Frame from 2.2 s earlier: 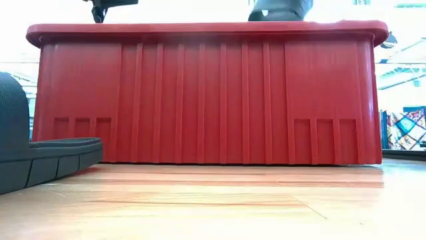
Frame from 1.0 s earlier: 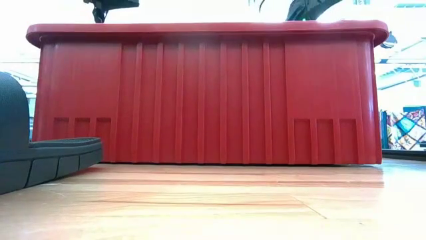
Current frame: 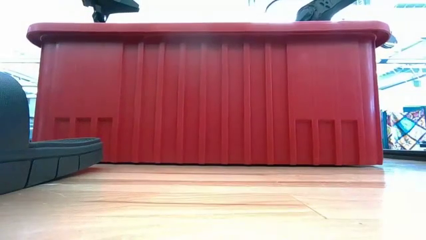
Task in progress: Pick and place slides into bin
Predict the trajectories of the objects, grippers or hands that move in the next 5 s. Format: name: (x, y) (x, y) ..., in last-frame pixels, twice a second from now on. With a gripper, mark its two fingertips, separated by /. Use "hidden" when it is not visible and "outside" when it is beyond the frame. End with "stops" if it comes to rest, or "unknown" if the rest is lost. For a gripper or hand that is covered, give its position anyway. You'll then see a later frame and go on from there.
right gripper: (296, 105)/(308, 105) (288, 82)/(302, 82) outside outside outside outside outside outside outside outside (1, 20)/(0, 9)

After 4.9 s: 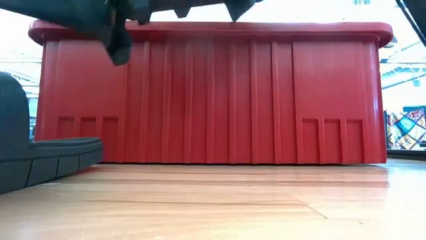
black slide sandal: (30, 145) (30, 145) (37, 141) (64, 47) hidden hidden (262, 12) hidden hidden hidden hidden
right gripper: (0, 0)/(0, 0) (3, 99)/(0, 47) (1, 80)/(0, 44) outside outside outside (252, 22)/(258, 25) (243, 62)/(250, 63) (244, 87)/(251, 87) (248, 103)/(255, 103) (248, 108)/(257, 108)

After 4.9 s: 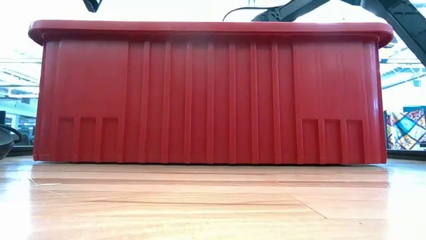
left gripper: outside outside outside (161, 19)/(160, 15) (208, 15)/(206, 13) (234, 51)/(228, 51) (223, 77)/(214, 79) (213, 105)/(202, 107) (206, 113)/(197, 115) (202, 117)/(194, 118) (201, 119)/(192, 119)
right gripper: (248, 109)/(257, 109) (245, 103)/(256, 103) (233, 63)/(246, 63) outside (272, 5)/(275, 3) (288, 13)/(291, 12) stops

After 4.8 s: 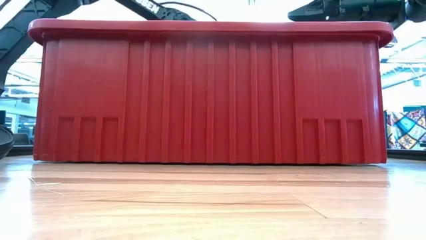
left gripper: (200, 120)/(192, 120) (202, 117)/(193, 117) (222, 90)/(213, 91) (258, 29)/(251, 31) outside outside outside outside outside outside outside
right gripper: (288, 15)/(291, 14) (288, 15)/(291, 14) (288, 17)/(291, 16) (294, 12)/(297, 11) (297, 11)/(300, 9) (300, 9)/(303, 8) (302, 8)/(305, 7) (302, 7)/(305, 5) (302, 7)/(306, 5) (302, 8)/(306, 7) (303, 13)/(306, 12)

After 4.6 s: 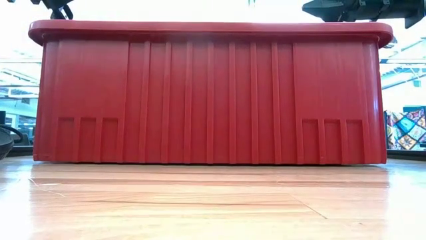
black slide sandal: (3, 143) (3, 143) (3, 143) (3, 143) (3, 143) (3, 143) (3, 143) (3, 143) (6, 139) (12, 130) (12, 136)
right gripper: (302, 8)/(306, 7) (304, 15)/(307, 14) (305, 22)/(308, 21) (306, 25)/(309, 25) (306, 25)/(309, 25) (306, 25)/(310, 25) (306, 25)/(310, 25) (307, 25)/(310, 25) (308, 27)/(312, 26) stops

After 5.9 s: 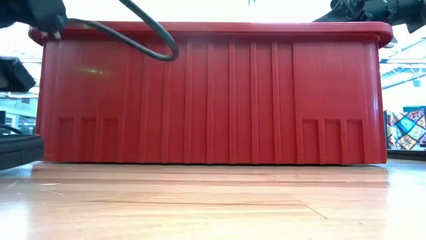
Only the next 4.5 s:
black slide sandal: (8, 151) (8, 151) (11, 83) (28, 14) (97, 9) (138, 7) hidden hidden hidden hidden
left gripper: outside outside outside outside outside outside (177, 60)/(170, 60) (188, 91)/(182, 91) (186, 104)/(179, 104) (186, 107)/(176, 107)

